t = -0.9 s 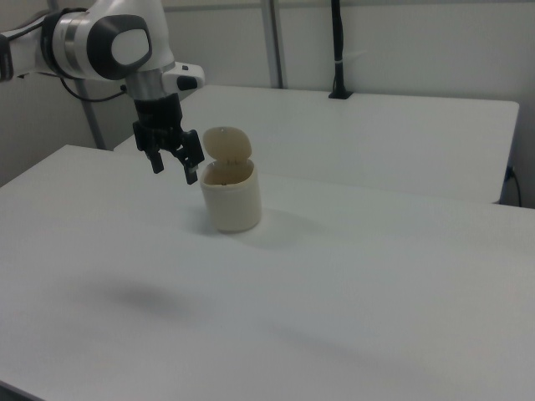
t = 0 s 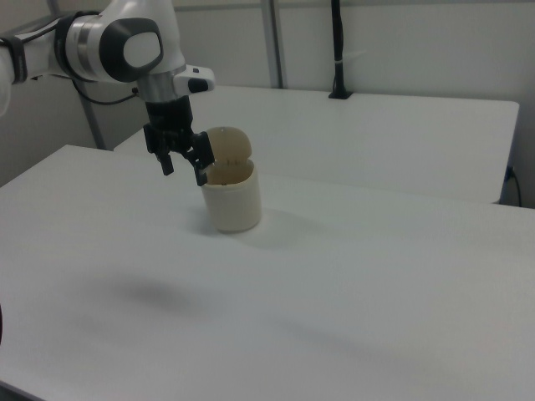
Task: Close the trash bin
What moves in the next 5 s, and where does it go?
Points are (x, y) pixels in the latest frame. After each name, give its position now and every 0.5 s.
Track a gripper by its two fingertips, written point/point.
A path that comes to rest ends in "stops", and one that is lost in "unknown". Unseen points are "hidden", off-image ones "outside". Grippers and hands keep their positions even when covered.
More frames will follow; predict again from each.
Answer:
cream trash bin lid: (227, 145) (227, 145) (227, 145) (227, 145) (227, 145) (227, 151) (226, 159) (227, 165) (228, 170) (229, 173) (231, 174)
gripper: (203, 183)/(172, 174) (208, 187)/(180, 180) (217, 147)/(211, 146) (214, 107)/(214, 107) (216, 107)/(215, 107) (226, 124)/(226, 124) (220, 161)/(219, 161) (219, 178)/(219, 178) (219, 179)/(218, 179) (209, 180)/(200, 179) (195, 177)/(162, 168)

